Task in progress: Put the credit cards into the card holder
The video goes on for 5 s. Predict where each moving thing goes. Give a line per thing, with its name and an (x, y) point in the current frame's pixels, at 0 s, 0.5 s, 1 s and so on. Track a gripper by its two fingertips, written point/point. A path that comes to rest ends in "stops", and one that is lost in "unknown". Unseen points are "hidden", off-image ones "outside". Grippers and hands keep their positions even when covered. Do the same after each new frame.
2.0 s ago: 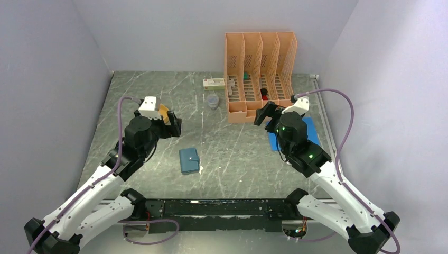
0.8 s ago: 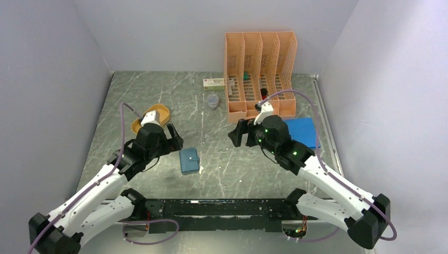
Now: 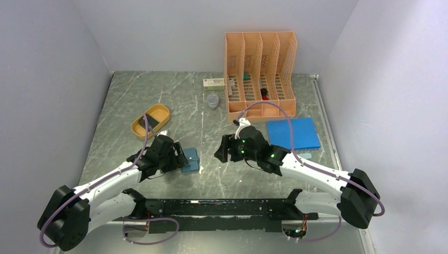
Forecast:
blue card holder: (189, 161) (192, 160) (204, 163) (205, 163) (206, 163) (206, 163) (207, 163) (207, 163) (207, 163) (209, 163) (211, 162)
robot's left gripper: (174, 166)/(187, 162) (185, 166)/(189, 165) (197, 168)/(198, 168) (193, 168)/(199, 166) (195, 164)/(200, 162) (198, 163)/(201, 162) (197, 163)/(201, 162) (198, 165)/(201, 163) (200, 164)/(203, 163) (203, 162)/(203, 161) (204, 160)/(204, 160)
robot's right gripper: (215, 154)/(228, 151) (215, 154)/(226, 153) (220, 161)/(231, 161) (218, 164)/(229, 164) (208, 162)/(218, 160) (207, 164)/(217, 162) (206, 164)/(215, 161) (207, 163)/(216, 160) (210, 162)/(214, 160) stops

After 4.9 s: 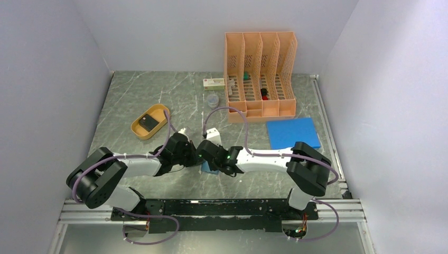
robot's left gripper: (204, 161)/(204, 161) (202, 163)/(202, 163) (188, 165)/(201, 160) (183, 164)/(198, 161) (183, 162)/(198, 158) (182, 164)/(198, 161) (186, 165)/(201, 161) (187, 166)/(200, 163) (188, 165)/(199, 162) (197, 166)/(200, 165) (196, 163)/(202, 161)
robot's right gripper: (213, 161)/(213, 161) (215, 161)/(220, 160) (215, 151)/(226, 151) (211, 154)/(221, 153) (207, 154)/(215, 152) (204, 154)/(213, 151) (213, 157)/(220, 156) (207, 156)/(210, 155) (209, 149)/(214, 148) (210, 158)/(216, 156) (210, 160)/(216, 157)

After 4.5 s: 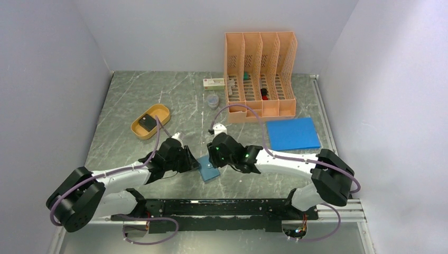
robot's left gripper: (197, 166)/(200, 165) (195, 162)/(203, 160) (193, 156)/(206, 152) (205, 158)/(210, 156) (205, 163)/(206, 162) (206, 162)/(206, 162) (206, 162)/(206, 162) (206, 162)/(206, 162) (206, 162)/(206, 162) stops

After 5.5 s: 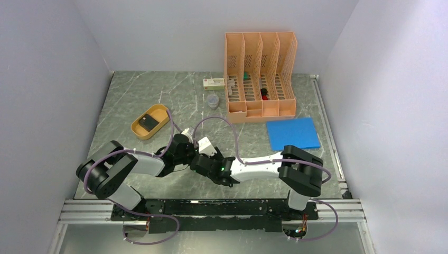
robot's right gripper: (211, 166)/(219, 161) (212, 165)/(216, 162) (212, 163)/(219, 159) (218, 156)/(224, 154) (215, 156)/(222, 154) (214, 157)/(222, 154) (216, 156)/(219, 155) stops

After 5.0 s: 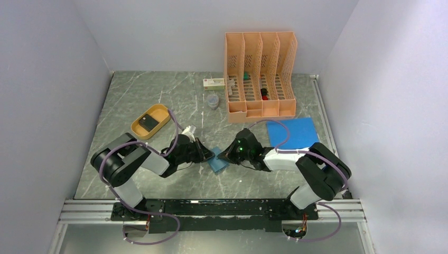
blue card holder: (218, 160) (219, 159) (220, 159) (222, 158) (221, 159) (221, 159) (220, 159) (218, 161) (220, 162) (214, 165) (212, 168)
robot's left gripper: (213, 157)/(213, 157) (214, 157)/(214, 157) (216, 156)/(216, 156) (216, 155)/(216, 155) (215, 155)/(215, 155) (214, 155)/(214, 155) (214, 155)/(214, 155) (210, 157)/(211, 157) (198, 164)/(211, 162) stops
robot's right gripper: (218, 156)/(218, 156) (220, 155)/(220, 155) (222, 153)/(222, 153) (223, 145)/(223, 145) (216, 144)/(229, 144) (222, 158)/(236, 153) (225, 151)/(230, 149) (227, 148)/(228, 148) (225, 153)/(225, 153) (218, 158)/(218, 158) (215, 158)/(215, 158)

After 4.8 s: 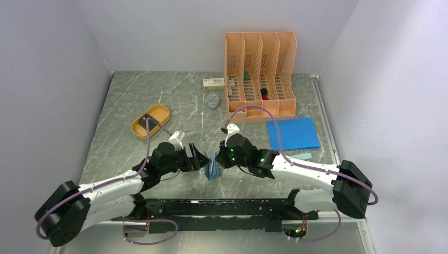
blue card holder: (212, 167) (211, 170) (211, 172) (213, 171) (216, 171) (220, 172) (225, 173) stops
robot's left gripper: (198, 163)/(210, 161) (196, 167)/(208, 165) (198, 162)/(204, 162) (192, 159)/(204, 158) (201, 163)/(211, 163) (203, 167)/(214, 167) (207, 160)/(218, 160) (214, 158)/(224, 159) (227, 161)/(233, 162) (230, 169)/(232, 169) (232, 169)/(233, 168)
robot's right gripper: (217, 158)/(217, 158) (213, 158)/(213, 158) (223, 162)/(223, 162) (226, 160)/(226, 160) (227, 159)/(227, 159) (241, 167)/(241, 167) (247, 171)/(247, 171) (245, 171)/(248, 171) (244, 171)/(248, 171) (241, 169)/(248, 169) (233, 171)/(235, 171)

